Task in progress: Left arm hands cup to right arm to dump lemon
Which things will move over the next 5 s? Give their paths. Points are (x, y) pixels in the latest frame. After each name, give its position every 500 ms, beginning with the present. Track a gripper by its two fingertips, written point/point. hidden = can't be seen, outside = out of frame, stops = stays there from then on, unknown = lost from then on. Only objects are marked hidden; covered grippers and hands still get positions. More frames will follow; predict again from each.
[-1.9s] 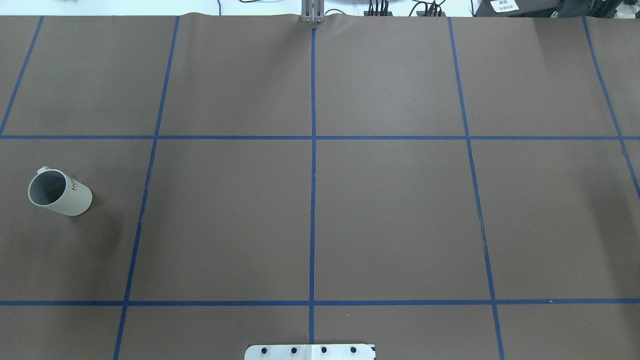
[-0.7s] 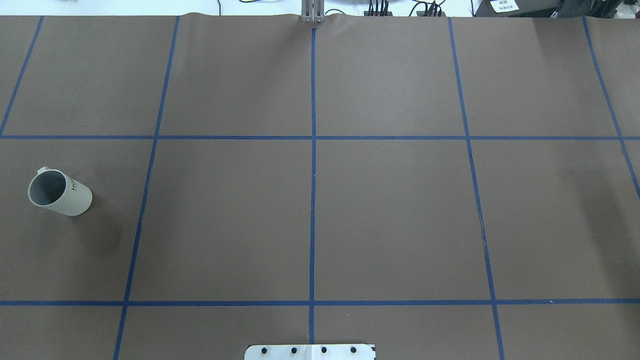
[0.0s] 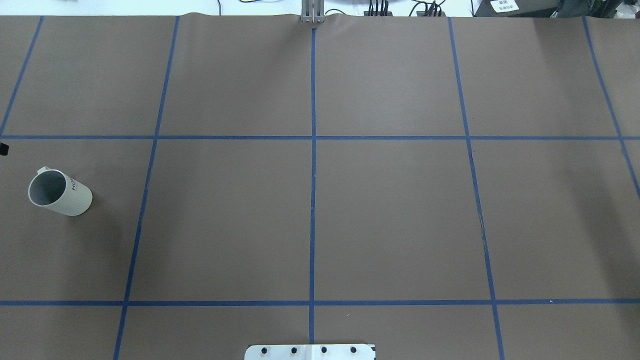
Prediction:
white mug: (61, 192) (61, 192) (61, 192) (61, 192) (59, 195) (61, 152) (103, 107) (158, 76) (214, 53) (254, 45) (279, 52)
robot's left gripper: outside/(8, 152) outside/(30, 176) (10, 194)/(48, 193) (24, 200)/(55, 200) (41, 201)/(43, 201) (37, 162)/(39, 162) (76, 106)/(79, 106) (155, 88)/(157, 87) (202, 61)/(204, 60) (242, 43)/(244, 42) (264, 43)/(266, 42)
robot's right gripper: outside outside outside outside outside outside outside (524, 64)/(560, 53) (415, 75)/(454, 64) (350, 108)/(392, 95) (322, 134)/(363, 122)

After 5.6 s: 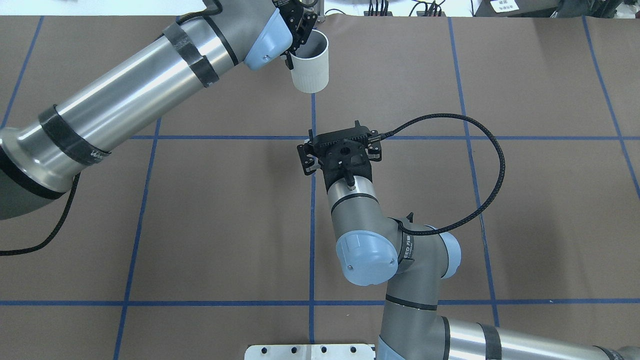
white mug: (310, 62) (322, 75) (324, 79) (326, 83) (330, 93) (322, 102) (323, 105) (327, 108) (331, 112) (334, 117) (338, 122)
robot's left gripper: (291, 67)/(293, 67) (305, 80)/(306, 80) (305, 83)/(307, 82) (307, 86)/(308, 85) (313, 98)/(315, 97) (304, 107)/(305, 106) (304, 109)/(306, 108) (309, 111)/(311, 110) (311, 117)/(313, 117) (315, 124)/(317, 123) (320, 130)/(322, 129)

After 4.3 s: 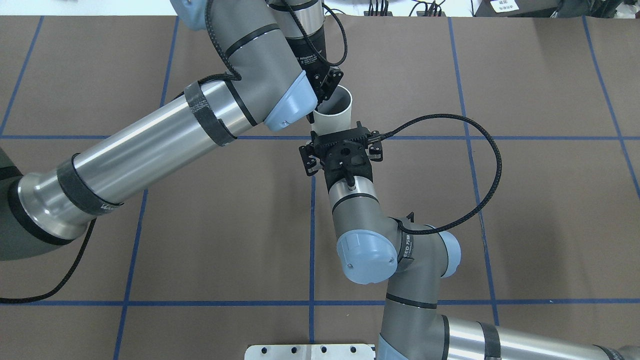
white mug: (332, 115) (336, 120) (339, 123) (337, 123) (351, 115) (403, 105) (497, 109) (582, 128) (636, 146) hidden hidden
robot's left gripper: (312, 120)/(314, 120) (319, 128)/(321, 127) (319, 131)/(321, 130) (316, 130)/(333, 124) (291, 106)/(335, 90) (261, 71)/(306, 55) (256, 67)/(301, 50) (253, 69)/(299, 54) (247, 73)/(294, 58) stops
robot's right gripper: (314, 135)/(355, 126) (314, 135)/(355, 126) (314, 134)/(355, 126) (315, 133)/(352, 126) (323, 128)/(360, 121) (381, 117)/(418, 109) (466, 117)/(501, 109) (578, 144)/(612, 135) outside outside outside

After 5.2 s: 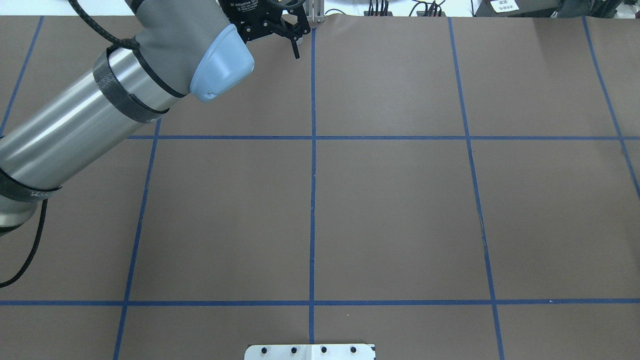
robot's left gripper: (246, 71)/(294, 56) (242, 70)/(290, 55) (240, 69)/(288, 54) (240, 69)/(288, 54) (241, 70)/(289, 55) (240, 71)/(288, 56) (240, 72)/(288, 57) (241, 75)/(289, 61) (242, 79)/(290, 66) stops

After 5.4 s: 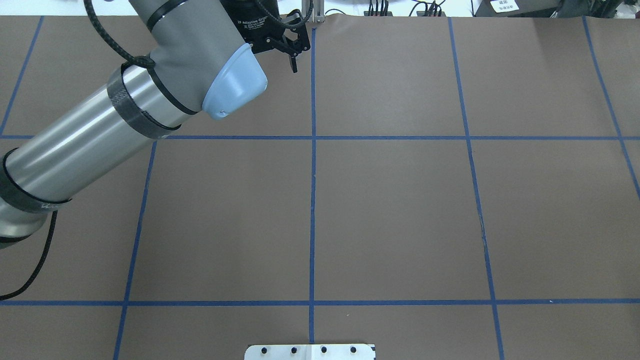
white mug: hidden hidden hidden hidden (639, 85) (625, 62) (549, 59) (468, 66) (412, 78) (378, 88) (362, 92)
robot's left gripper: (244, 82)/(292, 70) (244, 84)/(291, 72) (243, 85)/(291, 72) (244, 83)/(291, 71) (244, 83)/(292, 70) (240, 86)/(288, 74) (232, 94)/(280, 82) (253, 91)/(296, 73) (278, 88)/(316, 65) (289, 84)/(326, 59) (293, 85)/(331, 58)
robot's right gripper: outside outside outside outside outside (618, 76)/outside (530, 82)/(561, 59) (454, 90)/(482, 65) (397, 100)/(426, 77) (360, 110)/(392, 90) (337, 113)/(372, 96)

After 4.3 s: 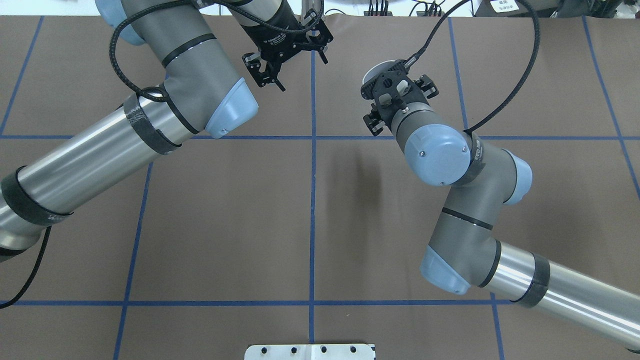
white mug: (385, 86) (370, 90) (354, 94) (347, 96) (346, 96) (346, 96) (346, 96) (326, 78) (297, 50) (260, 29) (191, 40)
robot's left gripper: (285, 86)/(323, 62) (291, 83)/(328, 57) (296, 88)/(333, 62) (304, 97)/(339, 74) (313, 105)/(343, 86) (322, 109)/(341, 98) (327, 107)/(334, 103) (325, 101)/(327, 100) (295, 63)/(297, 62) (242, 28)/(244, 26) (169, 41)/(171, 41)
robot's right gripper: (375, 108)/(405, 86) (344, 110)/(378, 92) (335, 116)/(370, 99) (332, 115)/(367, 98) (332, 115)/(367, 98) (332, 115)/(367, 98) (332, 115)/(367, 98) (333, 120)/(372, 101) (333, 120)/(371, 101) (340, 99)/(380, 80) (406, 61)/(444, 47)

